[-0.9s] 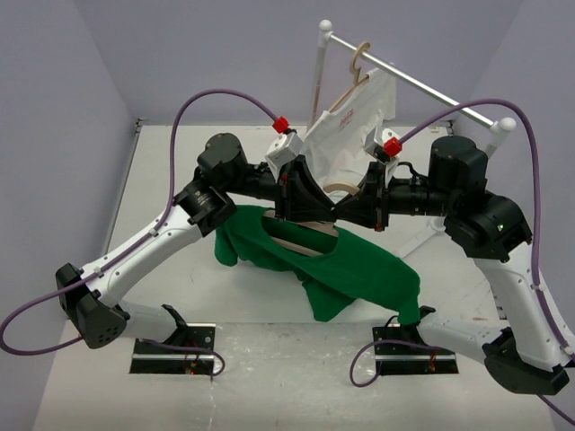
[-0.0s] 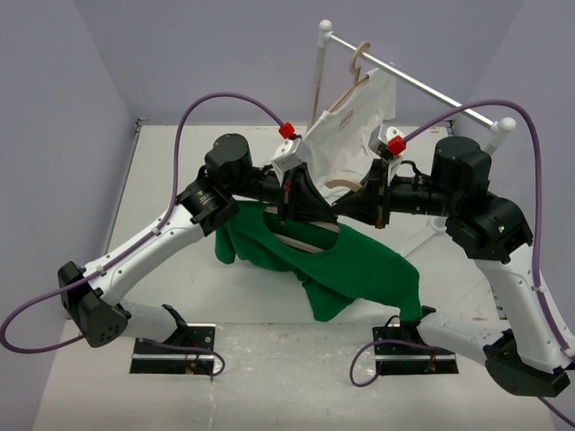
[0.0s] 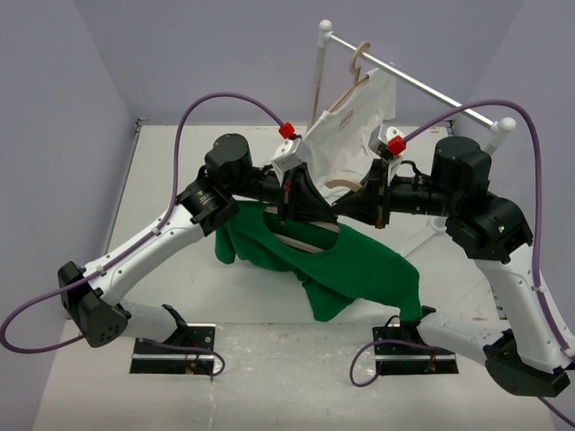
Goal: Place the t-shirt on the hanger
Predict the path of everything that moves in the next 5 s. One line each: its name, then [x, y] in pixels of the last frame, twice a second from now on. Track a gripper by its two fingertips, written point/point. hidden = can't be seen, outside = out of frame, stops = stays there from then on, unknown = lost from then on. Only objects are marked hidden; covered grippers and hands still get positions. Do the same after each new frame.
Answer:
green t-shirt: [320, 260] [301, 245] [282, 229] [284, 225] [282, 234] [294, 248] [308, 248] [345, 244] [392, 235] [380, 229] [372, 215]
wooden hanger: [317, 225] [297, 206] [277, 187] [280, 179] [288, 188] [302, 210] [325, 218] [387, 219] [458, 204] [428, 158] [428, 127]
robot's left gripper: [337, 218]/[337, 218] [318, 190]/[318, 190] [286, 168]/[286, 168] [282, 162]/[282, 162] [289, 169]/[289, 169] [312, 195]/[312, 195] [315, 205]/[315, 205] [302, 138]/[314, 166] [154, 141]/[193, 143] [181, 205]/[218, 207] [181, 214]/[216, 224]
robot's right gripper: [332, 207]/[332, 206] [376, 216]/[407, 200] [384, 211]/[392, 209] [407, 208]/[407, 208] [390, 212]/[420, 208] [365, 250]/[376, 217] [341, 235]/[343, 229] [372, 241]/[373, 239] [471, 232]/[473, 232] [427, 184]/[429, 185] [415, 146]/[416, 147]

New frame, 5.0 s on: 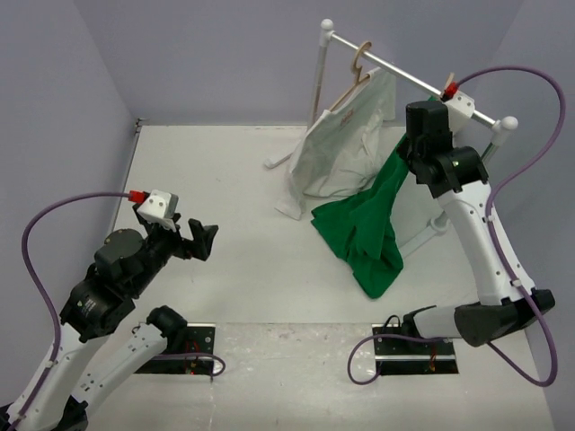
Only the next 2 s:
robot's left gripper: [182, 214]/[217, 225] [195, 217]/[228, 228] [183, 214]/[217, 215] [148, 217]/[184, 208] [147, 221]/[183, 213]
robot's right gripper: [413, 145]/[415, 146] [408, 154]/[410, 155] [392, 144]/[422, 165] [433, 218]/[471, 227] [434, 248]/[472, 251]

